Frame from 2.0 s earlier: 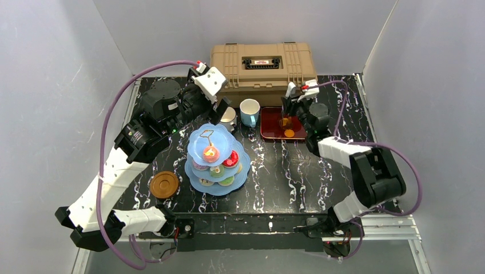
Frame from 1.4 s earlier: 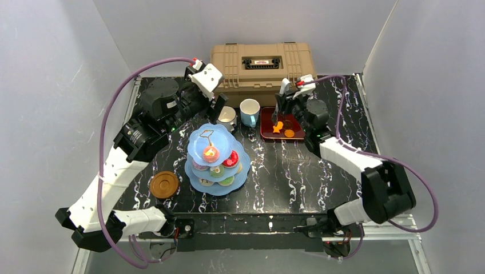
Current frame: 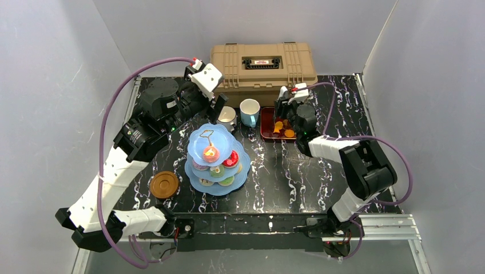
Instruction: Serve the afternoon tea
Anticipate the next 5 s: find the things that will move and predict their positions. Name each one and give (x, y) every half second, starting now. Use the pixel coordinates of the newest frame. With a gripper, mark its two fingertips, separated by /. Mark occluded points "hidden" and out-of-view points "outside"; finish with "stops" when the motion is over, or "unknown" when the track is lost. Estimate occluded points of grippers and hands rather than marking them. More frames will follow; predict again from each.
orange fish-shaped cookie: (278, 127) (278, 127) (279, 127) (280, 126) (272, 120) (247, 122) (232, 129) (229, 129) (227, 129) (227, 130) (226, 134)
metal serving tongs: (280, 109) (279, 109) (282, 111) (283, 108) (276, 100) (249, 103) (230, 108) (228, 109) (226, 109) stops
robot's left gripper: (210, 80)/(227, 97) (210, 79)/(227, 95) (210, 78)/(227, 95) (210, 77)/(227, 94) (210, 78)/(227, 94) (205, 75)/(222, 89) (201, 75)/(218, 89) stops
robot's right gripper: (275, 100)/(286, 98) (275, 100)/(286, 98) (279, 101)/(288, 100) (282, 98)/(291, 97) (271, 89)/(280, 86) (241, 92)/(249, 85) (220, 103)/(227, 95) stops

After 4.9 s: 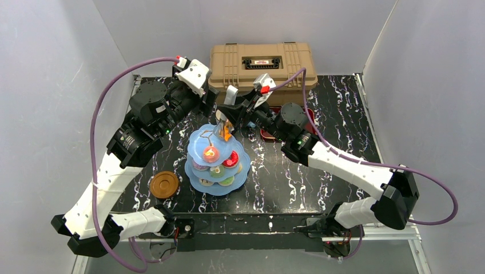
round orange cookie: hidden hidden hidden (289, 133) (289, 133) (289, 133) (289, 133) (289, 133) (289, 133) (289, 131) (281, 122)
metal serving tongs: (226, 112) (225, 112) (233, 106) (261, 100) (285, 104) (290, 109) (289, 111) (290, 114) (291, 115) (291, 113) (285, 105)
robot's right gripper: (218, 105)/(225, 97) (216, 106)/(225, 96) (222, 101)/(231, 91) (255, 87)/(266, 82) (284, 95)/(296, 93) (288, 100)/(299, 98) (284, 103)/(295, 101) (286, 105)/(297, 104) (288, 108)/(298, 107) (288, 107)/(297, 106) (285, 98)/(294, 96)

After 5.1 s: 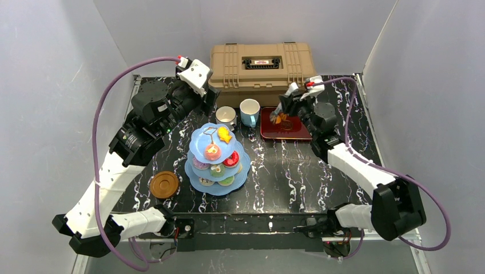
round orange cookie: (278, 119) (263, 122) (247, 124) (235, 127) (233, 129) hidden hidden hidden hidden hidden hidden
metal serving tongs: (283, 102) (269, 105) (255, 109) (244, 112) (241, 114) (242, 116) (247, 112) (286, 113) (300, 123) (294, 121) (294, 119)
robot's left gripper: (204, 76)/(219, 88) (204, 76)/(219, 88) (204, 76)/(219, 88) (204, 76)/(219, 88) (206, 76)/(220, 88) (206, 76)/(220, 88) (206, 76)/(220, 88) (206, 76)/(221, 88) (205, 77)/(219, 88) (203, 89)/(217, 103) (202, 117)/(216, 133)
robot's right gripper: (280, 95)/(289, 93) (246, 105)/(254, 101) (239, 107)/(246, 102) (236, 108)/(243, 103) (235, 111)/(241, 107) (235, 110)/(241, 106) (243, 101)/(247, 98) (291, 94)/(295, 96) (313, 116)/(315, 121) (308, 109)/(311, 123) (304, 106)/(310, 124)

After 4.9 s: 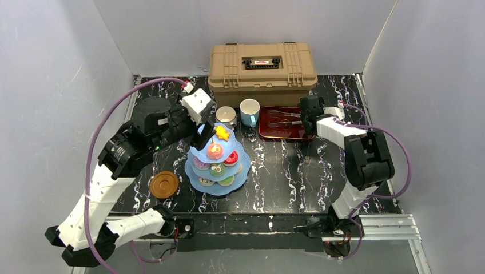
orange fish-shaped cookie: (222, 133) (222, 133) (222, 133) (219, 130) (206, 116) (192, 102) (185, 94) (183, 90) stops
blue three-tier cake stand: (217, 160) (217, 160) (217, 160) (216, 158) (202, 145) (188, 131) (184, 122) (185, 119) stops
robot's left gripper: (201, 113)/(215, 130) (205, 118)/(217, 131) (212, 127)/(215, 131) (209, 121)/(210, 122) (196, 106)/(197, 107) (179, 92)/(179, 93) (179, 86)/(180, 87) (177, 81)/(178, 82) (164, 73)/(174, 81) (153, 76)/(170, 96) (151, 159)/(150, 179)
robot's right gripper: (304, 107)/(310, 125) (287, 103)/(302, 117) (282, 109)/(300, 120) (283, 107)/(301, 117) (282, 107)/(301, 117) (282, 107)/(301, 117) (283, 108)/(301, 118) (283, 111)/(301, 121) (284, 110)/(302, 120) (281, 112)/(299, 121) (278, 113)/(296, 121)

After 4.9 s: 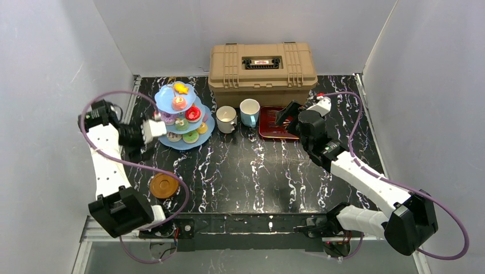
round brown wooden coaster: (164, 185) (165, 185) (167, 184) (174, 182) (175, 180) (176, 180) (186, 176) (196, 170) (201, 165) stops
round brown wooden coaster: hidden hidden hidden (165, 185) (165, 185) (166, 185) (169, 185) (180, 183) (190, 179) stops
round brown wooden coaster: hidden hidden hidden hidden (164, 186) (164, 186) (165, 186) (173, 186) (180, 185) stops
robot's left gripper: (146, 136)/(150, 158) (158, 173)/(156, 192) (171, 182)/(168, 199) (184, 175)/(182, 191) (172, 152)/(172, 170) (159, 174)/(157, 189) (171, 168)/(169, 183) (182, 166)/(181, 180) (196, 159)/(194, 173) (175, 145)/(180, 160) (163, 148)/(171, 159)
robot's right gripper: (278, 113)/(297, 121) (278, 113)/(296, 121) (279, 112)/(298, 121) (280, 112)/(298, 121) (279, 113)/(297, 122) (279, 113)/(297, 122) (279, 113)/(297, 122) (277, 114)/(295, 123) (258, 128)/(277, 132) (233, 147)/(251, 145) (196, 173)/(211, 161)

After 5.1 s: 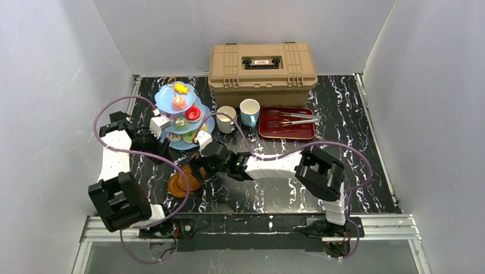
round brown wooden coaster: (201, 163) (201, 163) (201, 163) (202, 164) (203, 164) (203, 164) (203, 164) (214, 165) (227, 166) stops
round brown wooden coaster: (191, 178) (201, 177) (211, 177) (238, 169) (261, 163) (261, 163) (261, 163) hidden hidden hidden (267, 166)
robot's left gripper: (162, 148)/(171, 159) (162, 147)/(172, 157) (162, 144)/(172, 154) (161, 141)/(171, 152) (161, 141)/(171, 152) (159, 136)/(169, 146) (158, 136)/(169, 146) (158, 133)/(172, 143) stops
robot's right gripper: (193, 173)/(208, 160) (199, 173)/(213, 158) (222, 174)/(238, 160) (255, 163)/(274, 153) (260, 154)/(280, 146) (212, 162)/(230, 152) (211, 162)/(228, 153) (224, 164)/(242, 156) (237, 163)/(255, 155) (245, 167)/(262, 162) (258, 167)/(273, 165)

